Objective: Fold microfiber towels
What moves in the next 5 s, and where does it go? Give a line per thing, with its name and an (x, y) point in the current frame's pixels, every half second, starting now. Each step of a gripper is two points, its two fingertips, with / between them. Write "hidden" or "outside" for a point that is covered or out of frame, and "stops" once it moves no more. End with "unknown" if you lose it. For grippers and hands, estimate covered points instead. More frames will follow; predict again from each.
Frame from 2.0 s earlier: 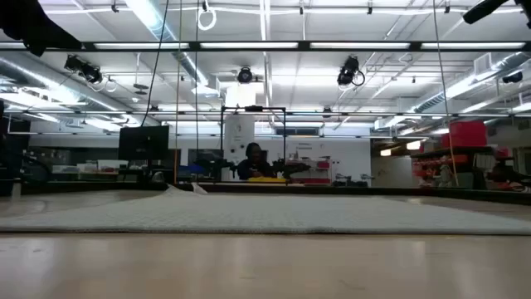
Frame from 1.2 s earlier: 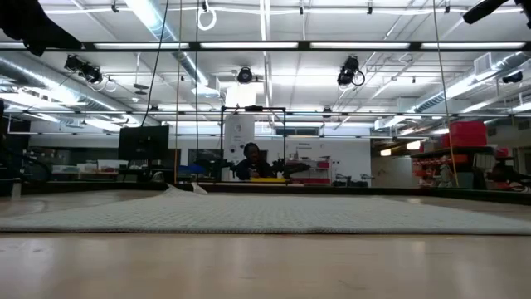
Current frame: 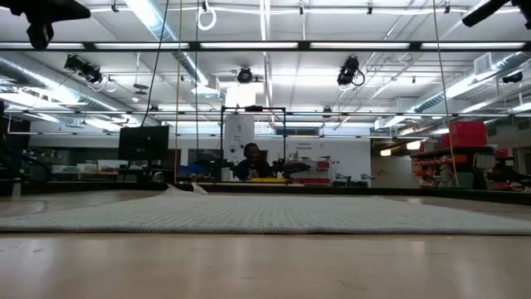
robot's left gripper: (92, 14)/(92, 11) (93, 12)/(93, 8) (91, 8)/(90, 4) (73, 84)/(72, 81) (99, 98)/(97, 93) (22, 123)/(1, 98) (94, 147)/(84, 113) (103, 205)/(91, 176) (7, 230)/outside outside outside
robot's right gripper: outside outside outside (389, 88)/(389, 91) (404, 10)/(383, 76) outside outside outside outside/(477, 168) outside/(508, 177) outside/(470, 175)

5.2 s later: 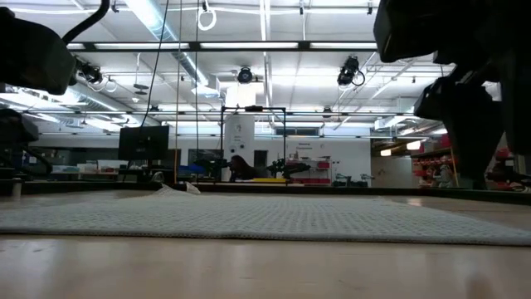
white waffle-weave microfiber towel: (264, 215) (264, 215) (263, 214) (262, 213) (263, 207) (267, 189) (272, 175) (269, 175) (269, 180) (269, 186) (270, 192)
robot's left gripper: outside outside outside outside outside (8, 137)/(6, 137) (89, 112)/(89, 112) (132, 127)/(132, 127) (137, 135)/(137, 135) (155, 157)/(155, 157) (161, 179)/(161, 179)
robot's right gripper: outside/(476, 172) outside/(529, 242) outside/(500, 240) (515, 243)/(498, 240) outside outside (457, 159)/(457, 159) (406, 147)/(406, 147) (381, 148)/(381, 148) (389, 172)/(389, 172) (387, 179)/(387, 179)

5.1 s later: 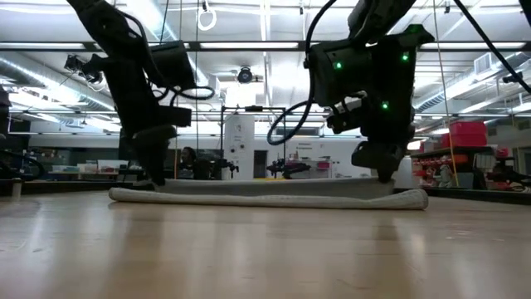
robot's left gripper: (161, 186)/(161, 186) (164, 185)/(165, 186) (171, 159)/(177, 160) (148, 160)/(145, 156) (112, 183)/(102, 181) (119, 180)/(105, 179) (110, 191)/(93, 192) (110, 194)/(89, 198) (120, 203)/(101, 209) (146, 194)/(132, 202) (141, 198)/(126, 205)
robot's right gripper: (388, 181)/(388, 181) (387, 185)/(391, 177) (389, 176)/(396, 164) (418, 149)/(415, 143) (459, 186)/(442, 176) (422, 185)/(410, 179) (429, 210)/(417, 201) (423, 214)/(413, 204) (424, 218)/(416, 208) stops

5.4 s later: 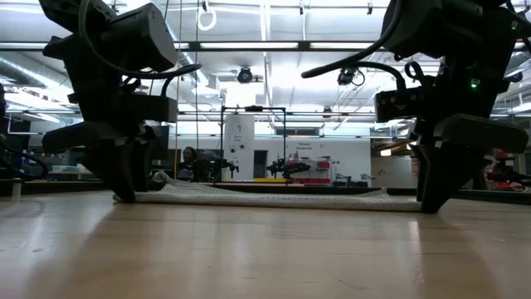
white waffle-weave microfiber towel: (271, 198) (275, 191) (278, 184) (279, 180) (277, 181) (275, 182) (280, 183) (285, 184) (285, 184) (287, 182) (291, 184)
robot's left gripper: (139, 198)/(127, 205) (123, 200)/(123, 201) (161, 154)/(161, 154) (176, 147)/(176, 147) (187, 151)/(187, 151) (174, 171)/(174, 171) (168, 171)/(169, 171) (158, 174)/(158, 174) (170, 173)/(170, 173) (184, 163)/(184, 163) (190, 181)/(190, 181)
robot's right gripper: (425, 216)/(421, 211) (428, 210)/(428, 210) (433, 190)/(433, 190) (405, 165)/(405, 165) (389, 159)/(389, 159) (381, 171)/(381, 171) (405, 166)/(405, 166) (426, 171)/(426, 171) (408, 170)/(408, 170) (397, 181)/(397, 181) (401, 190)/(401, 190)

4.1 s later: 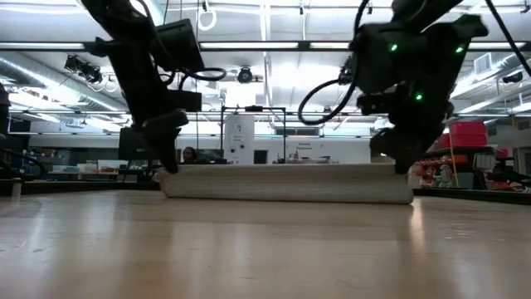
white waffle-weave microfiber towel: (285, 184) (287, 181) (292, 185) (298, 189) stops
robot's left gripper: (172, 173)/(172, 173) (188, 160)/(188, 160) (197, 182)/(197, 182) (205, 178)/(206, 179) (204, 173)/(210, 178) (212, 154)/(217, 156) (215, 156)/(220, 156) (215, 157)/(217, 157) stops
robot's right gripper: (404, 173)/(404, 173) (399, 183)/(399, 183) (404, 190)/(404, 190) (404, 192)/(405, 191) (402, 198)/(414, 185) (393, 143)/(414, 143) (383, 163)/(411, 173) (393, 177)/(424, 188) (389, 185)/(419, 197) (376, 194)/(405, 206) (372, 198)/(401, 210)

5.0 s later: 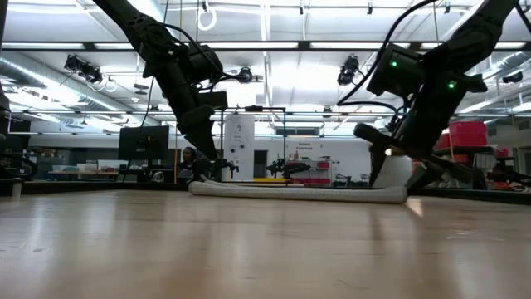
white waffle-weave microfiber towel: (297, 193) (295, 193) (295, 193) (294, 191) (288, 186) (279, 178) (269, 175) (257, 174) (245, 174) (234, 174) (221, 175)
robot's left gripper: (213, 158)/(215, 158) (212, 159)/(215, 159) (207, 187)/(207, 187) (206, 201)/(206, 201) (205, 202)/(205, 202) (204, 203)/(204, 203) (204, 203)/(204, 203) (209, 201)/(209, 201) (215, 147)/(215, 147) (208, 87)/(208, 87) (194, 76)/(194, 76)
robot's right gripper: (372, 198)/(401, 210) (379, 203)/(394, 209) (386, 207)/(387, 208) (376, 199)/(377, 200) (344, 169)/(344, 169) (324, 138)/(324, 138) (292, 131)/(293, 131) (246, 132)/(246, 132) (245, 138)/(246, 139) (244, 136)/(245, 136) (195, 140)/(195, 140)

